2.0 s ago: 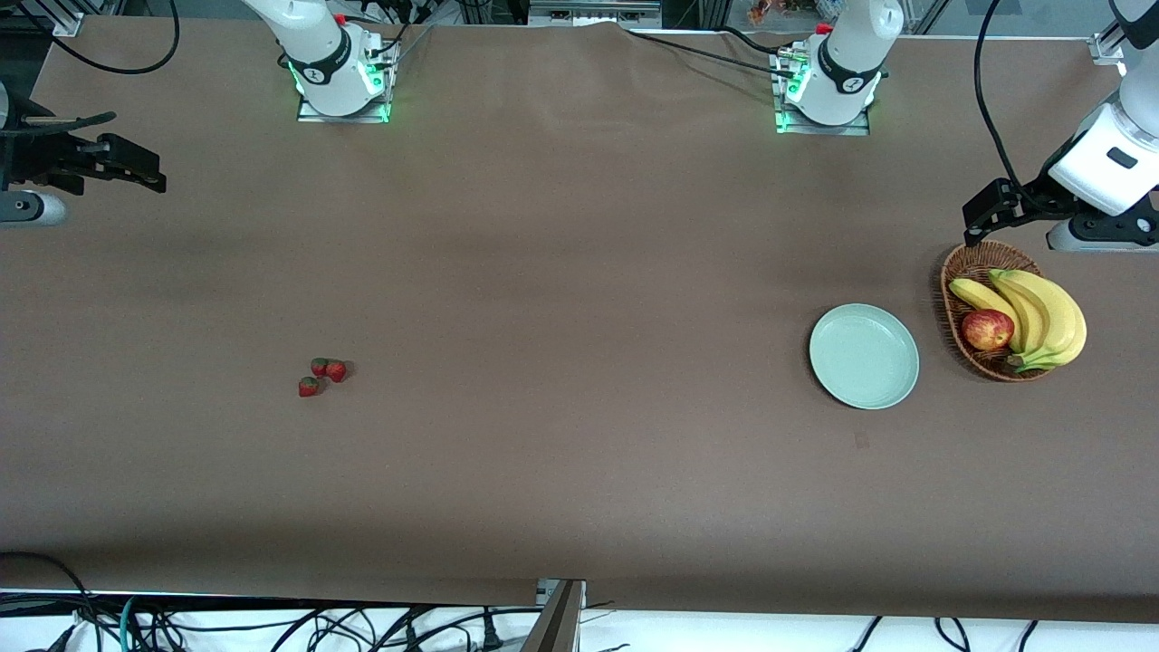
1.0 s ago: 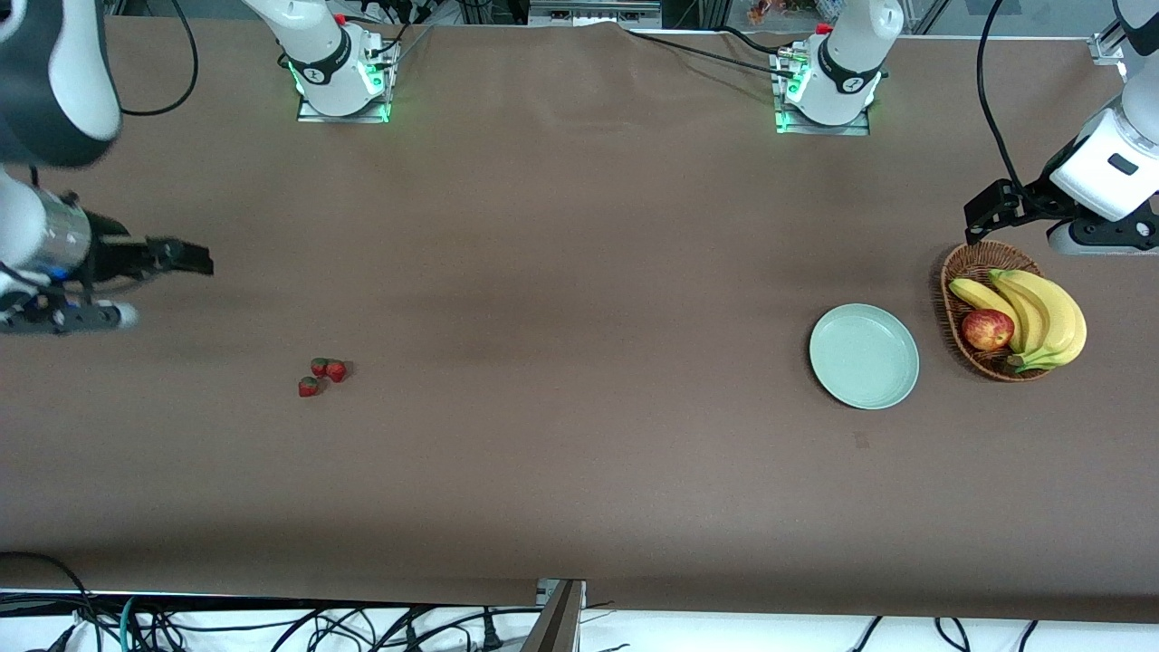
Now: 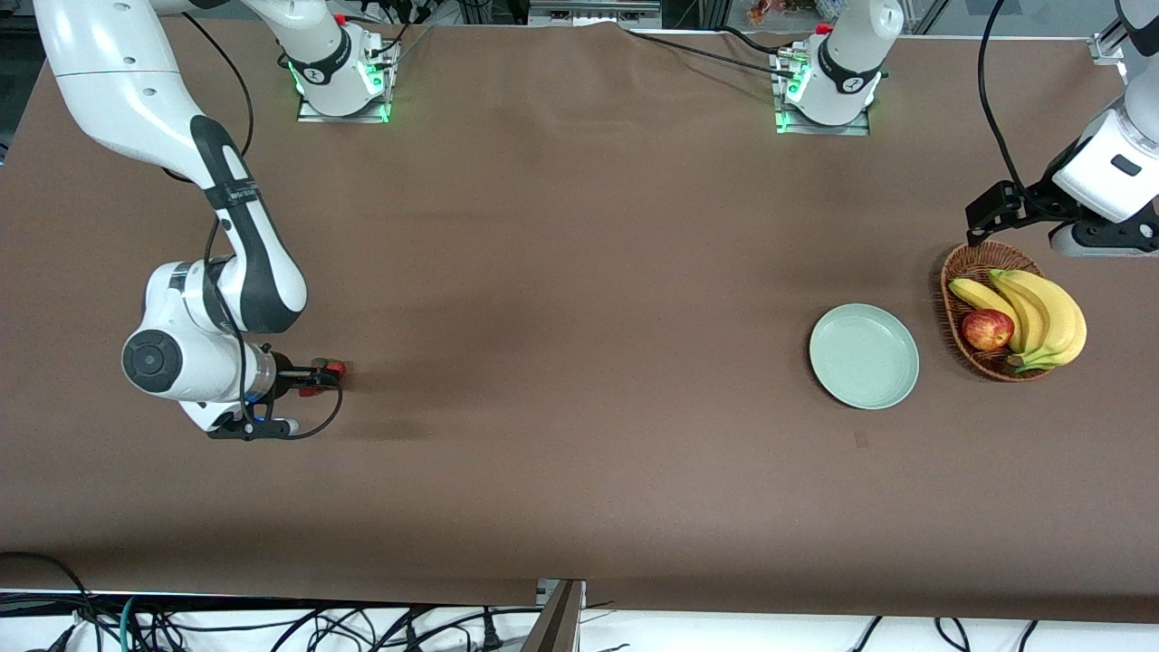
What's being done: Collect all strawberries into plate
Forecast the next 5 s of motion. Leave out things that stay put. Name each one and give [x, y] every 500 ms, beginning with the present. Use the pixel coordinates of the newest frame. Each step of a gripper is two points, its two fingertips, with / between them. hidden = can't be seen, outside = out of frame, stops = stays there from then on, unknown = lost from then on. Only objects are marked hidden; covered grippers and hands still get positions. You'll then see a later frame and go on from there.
robot's right gripper: [283, 383]/[331, 382] [309, 377]/[356, 377] [325, 377]/[372, 377] [336, 379]/[383, 379] [325, 381]/[372, 380] [325, 371]/[372, 370] [332, 368]/[370, 367] [330, 369]/[375, 367] [318, 359]/[366, 357] stops

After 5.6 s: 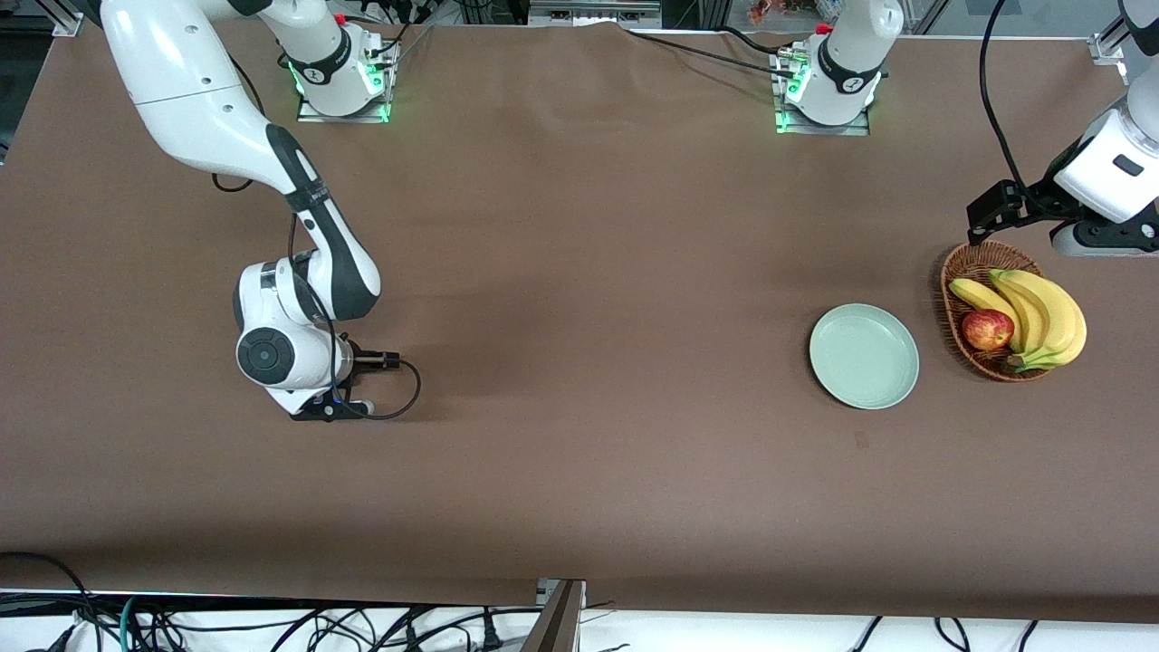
robot's left gripper: [971, 241]/[1045, 242] [971, 241]/[1045, 242] [971, 241]/[1045, 241] [971, 240]/[1045, 240] [972, 237]/[1045, 238] [972, 237]/[1046, 238] [970, 234]/[1043, 234] [953, 225]/[1024, 226] [825, 249]/[882, 259] [683, 311]/[731, 314] [635, 321]/[682, 317]
robot's right gripper: [340, 364]/[387, 363] [325, 377]/[371, 376] [326, 382]/[358, 382] [340, 384]/[357, 384] [473, 374]/[490, 377] [612, 328]/[628, 329] [643, 327]/[664, 328] [543, 368]/[592, 372] [374, 382]/[426, 385] [288, 378]/[341, 379] [290, 368]/[340, 369]

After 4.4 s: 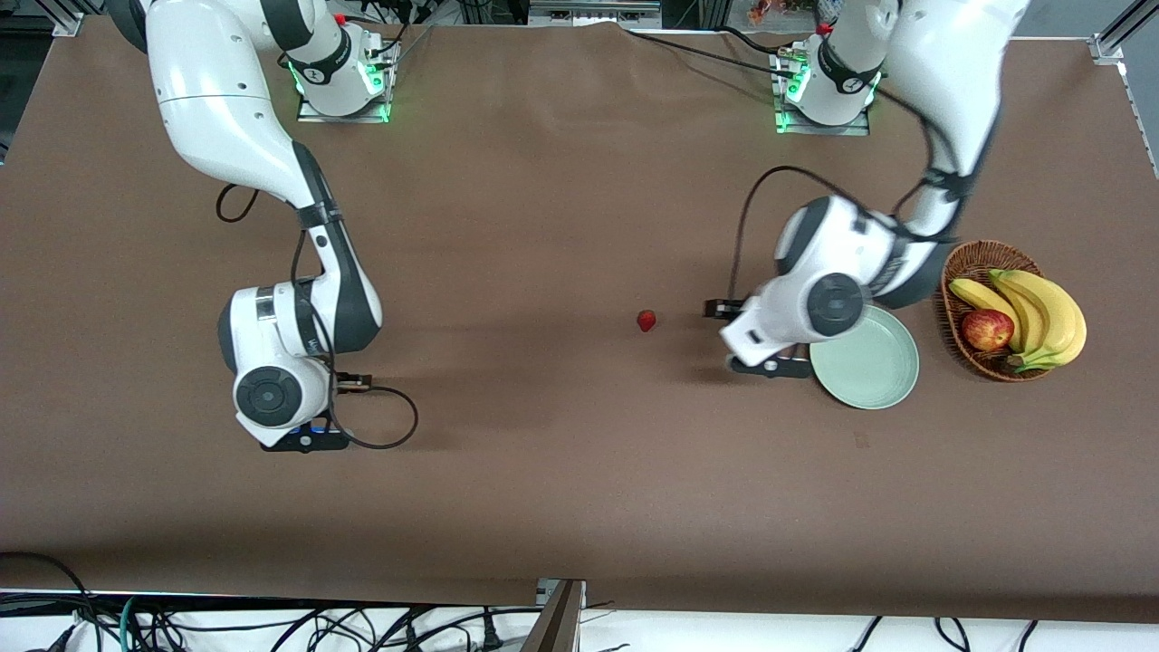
red strawberry: [646, 321] hidden hidden hidden hidden hidden hidden hidden hidden [833, 346] hidden
red strawberry: hidden hidden hidden hidden hidden [513, 357] [576, 350] [637, 343] [650, 347] stops
robot's left gripper: [717, 311]/[766, 316] [645, 319]/[692, 316] [624, 322]/[669, 318] [635, 322]/[656, 320] [638, 322]/[654, 321] [721, 321]/[740, 321] [825, 345]/[843, 353] [845, 346]/[859, 354] [821, 342]/[842, 355] [813, 331]/[854, 357] [712, 315]/[760, 331]
robot's right gripper: [302, 382]/[355, 382] [288, 372]/[338, 373] [291, 361]/[339, 363] [300, 361]/[324, 362] [313, 367]/[330, 368] [453, 350]/[469, 355] [581, 348]/[595, 353] [643, 337]/[658, 341] [627, 345]/[660, 353] [486, 373]/[537, 378] [325, 382]/[376, 380]

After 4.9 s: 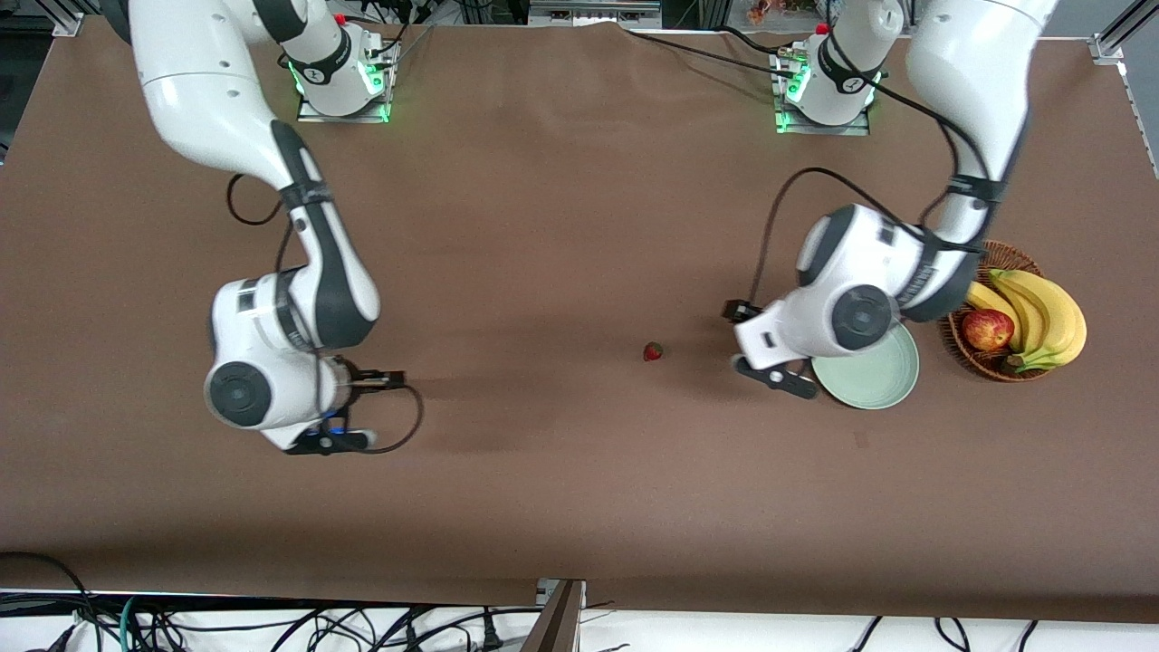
red strawberry: hidden hidden hidden hidden hidden hidden [554, 357] hidden hidden hidden [657, 330]
robot's left gripper: [730, 317]/[778, 336] [640, 332]/[687, 345] [625, 342]/[670, 355] [639, 348]/[659, 354] [660, 341]/[676, 344] [766, 316]/[784, 317] [846, 322]/[865, 324] [872, 332]/[889, 338] [861, 335]/[876, 341] [846, 330]/[882, 348] [791, 322]/[838, 341]
robot's right gripper: [341, 382]/[392, 379] [288, 386]/[338, 382] [284, 387]/[332, 384] [289, 388]/[329, 385] [303, 388]/[319, 386] [414, 378]/[430, 379] [565, 352]/[581, 355] [648, 326]/[663, 328] [631, 338]/[667, 344] [496, 357]/[550, 358] [323, 327]/[385, 328]

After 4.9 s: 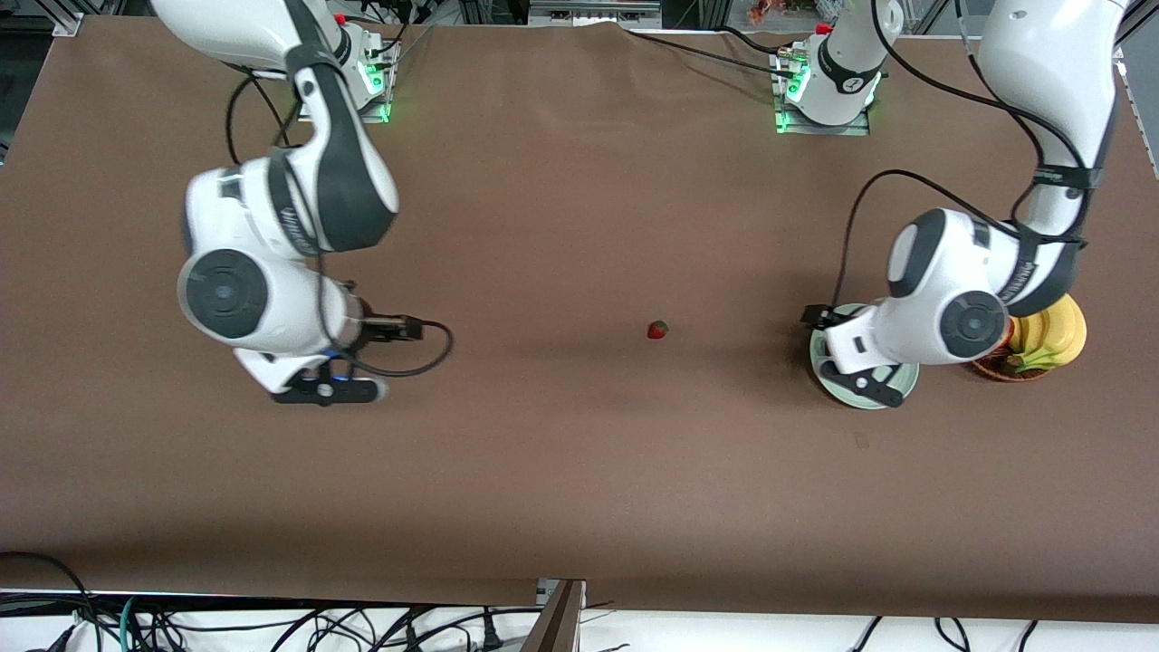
red strawberry: [657, 330] hidden hidden hidden hidden hidden hidden hidden [867, 368] stops
robot's left gripper: [806, 323]/[853, 344] [676, 321]/[726, 331] [640, 329]/[687, 332] [633, 328]/[678, 331] [650, 330]/[666, 331] [733, 320]/[751, 321] [849, 331]/[866, 337] [871, 359]/[882, 370] [863, 353]/[891, 383] [915, 337]/[957, 375] [970, 294]/[1033, 329]
robot's right gripper: [344, 333]/[406, 333] [189, 280]/[259, 286] [133, 221]/[205, 227] [107, 190]/[183, 196] [104, 186]/[180, 188] [100, 181]/[177, 179] [102, 186]/[178, 184] stops

